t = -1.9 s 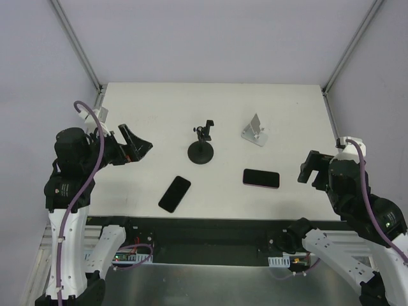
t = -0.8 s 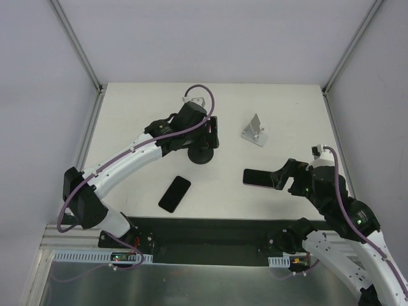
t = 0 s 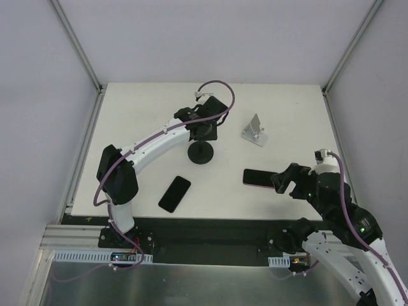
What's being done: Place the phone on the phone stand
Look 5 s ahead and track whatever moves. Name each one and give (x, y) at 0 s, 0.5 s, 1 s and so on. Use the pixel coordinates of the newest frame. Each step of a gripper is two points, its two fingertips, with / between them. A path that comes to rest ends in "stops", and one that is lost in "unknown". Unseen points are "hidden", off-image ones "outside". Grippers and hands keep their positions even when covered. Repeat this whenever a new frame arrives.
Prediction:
black round-base phone stand: (201, 143) (177, 144) (175, 140) (173, 136) (179, 141) (192, 154) (199, 161) stops
robot's left gripper: (203, 136)/(211, 136) (179, 136)/(183, 136) (119, 117)/(124, 117) (136, 121)/(140, 121) (181, 144)/(184, 148) (188, 153)/(190, 156) (187, 137)/(200, 153) (156, 164)/(177, 166) (162, 184)/(184, 184) (167, 192)/(189, 196) (167, 192)/(188, 197)
robot's right gripper: (273, 176)/(294, 178) (272, 176)/(294, 178) (268, 179)/(289, 180) (269, 178)/(290, 179) (256, 186)/(276, 185) (246, 191)/(266, 190) (245, 190)/(265, 189) (233, 186)/(253, 185) (230, 190)/(249, 187) (234, 189)/(253, 186) (237, 192)/(256, 189)

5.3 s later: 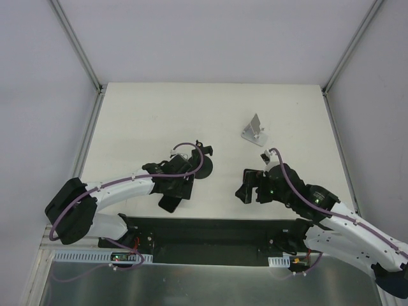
black phone: (175, 194) (178, 194) (178, 195) (178, 196) (178, 198) (185, 196) (197, 193) (204, 207) (207, 208) (199, 192) (199, 192)
robot's left gripper: (166, 191)/(187, 196) (172, 191)/(186, 194) (172, 196)/(187, 200) (173, 194)/(187, 196) (174, 195)/(187, 198) (174, 196)/(187, 199) (181, 194)/(194, 203) (202, 208)/(205, 215) (207, 209)/(208, 209) (202, 194)/(202, 195) (199, 187)/(203, 193)
robot's right gripper: (237, 193)/(256, 190) (244, 197)/(265, 196) (242, 202)/(263, 200) (208, 200)/(225, 200) (185, 186)/(195, 186) (183, 188)/(184, 188) (198, 182)/(199, 182) (204, 200)/(204, 198) (206, 207)/(209, 194) (203, 208)/(204, 202) (202, 209)/(202, 208)

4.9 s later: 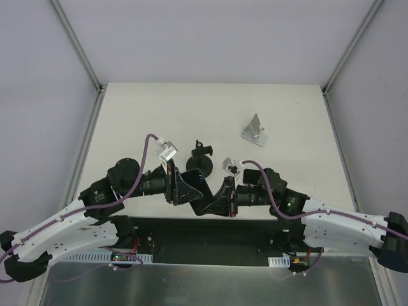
black round-base phone stand: (200, 161) (200, 161) (200, 161) (200, 161) (200, 161) (200, 161) (199, 161) (198, 161) (197, 167) (195, 170) (193, 174)
black phone: (198, 192) (200, 191) (200, 196) (185, 177) (172, 163) (181, 152) (170, 168) (178, 173) (177, 173) (186, 173) (206, 167)
robot's left gripper: (199, 188)/(203, 194) (202, 185)/(205, 188) (203, 187)/(203, 188) (186, 169)/(187, 170) (173, 155)/(174, 156) (183, 144)/(184, 144) (171, 160)/(172, 161) (180, 165)/(181, 166) (180, 166)/(181, 167) (189, 167)/(190, 168) (210, 164)/(211, 165)
robot's right gripper: (202, 209)/(202, 208) (202, 208)/(202, 208) (202, 213)/(202, 212) (212, 194)/(227, 186) (216, 161)/(237, 156) (208, 158)/(218, 154) (208, 151)/(212, 149) (209, 149)/(209, 149) (208, 154)/(208, 153) (206, 156)/(207, 155) (204, 158)/(204, 158)

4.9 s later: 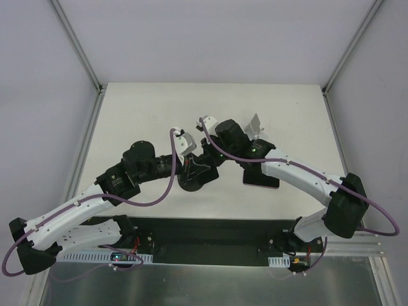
black round-base phone stand: (193, 173) (193, 175) (194, 176) (194, 179) (194, 179) (195, 179) (197, 178) (198, 175) (198, 169) (186, 155) (179, 158)
black phone: (205, 168) (212, 166) (212, 167) (213, 170) (214, 170) (214, 170) (211, 168) (208, 163) (199, 161) (190, 143) (183, 148)
robot's left gripper: (210, 164)/(210, 165) (217, 168)/(218, 169) (216, 168)/(216, 170) (218, 170)/(218, 171) (218, 170)/(217, 171) (217, 170)/(217, 171) (215, 168)/(215, 170) (213, 163)/(213, 164) (197, 153)/(198, 154) (190, 137)/(191, 137) (182, 142)/(183, 142)
robot's right gripper: (203, 158)/(204, 158) (205, 159)/(205, 159) (205, 161)/(206, 161) (205, 163)/(205, 163) (205, 164)/(205, 164) (205, 164)/(206, 163) (208, 164)/(208, 164) (209, 161)/(209, 161) (209, 156)/(210, 156) (197, 164)/(197, 164) (205, 153)/(217, 148)

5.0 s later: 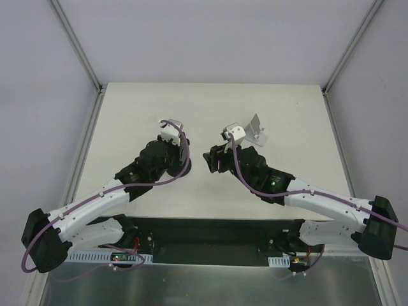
black round-base phone stand: (179, 158) (151, 152) (128, 132) (116, 120) stops
black phone: (183, 148) (151, 138) (127, 116) (115, 104) (112, 103) stops
robot's left gripper: (182, 142)/(183, 143) (150, 132)/(152, 132) (126, 107)/(128, 107) (114, 95)/(115, 96) (104, 90)/(121, 93) (99, 87)/(110, 88) (101, 90)/(112, 92) (92, 94)/(112, 91) (148, 110)/(164, 110) (175, 132)/(189, 136) (184, 138)/(196, 143)
robot's right gripper: (204, 154)/(217, 148) (198, 170)/(211, 158) (205, 171)/(217, 159) (206, 170)/(218, 158) (207, 171)/(218, 158) (208, 173)/(219, 160) (207, 173)/(218, 160) (207, 173)/(219, 160) (235, 149)/(254, 150) (262, 130)/(275, 142) (251, 120)/(262, 132)

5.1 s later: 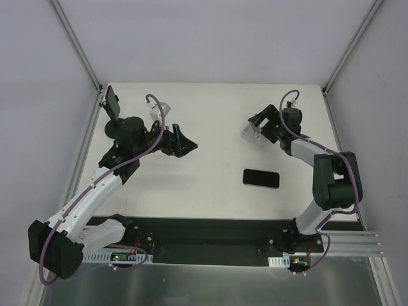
silver folding phone stand: (254, 131) (254, 131) (254, 131) (253, 131) (237, 135) (228, 139) (225, 141) (219, 151) (213, 161) stops
robot's left gripper: (185, 139)/(197, 144) (189, 143)/(201, 149) (189, 143)/(201, 149) (189, 144)/(201, 149) (187, 142)/(200, 148) (189, 143)/(202, 148) (192, 146)/(205, 152) stops
robot's right gripper: (250, 119)/(262, 131) (249, 119)/(260, 132) (249, 119)/(260, 132) (248, 120)/(257, 132) (222, 131)/(232, 141) (226, 121)/(239, 129) (222, 120)/(232, 129) (215, 133)/(224, 142) (204, 142)/(213, 155) (219, 139)/(231, 152) (215, 165)/(231, 167)

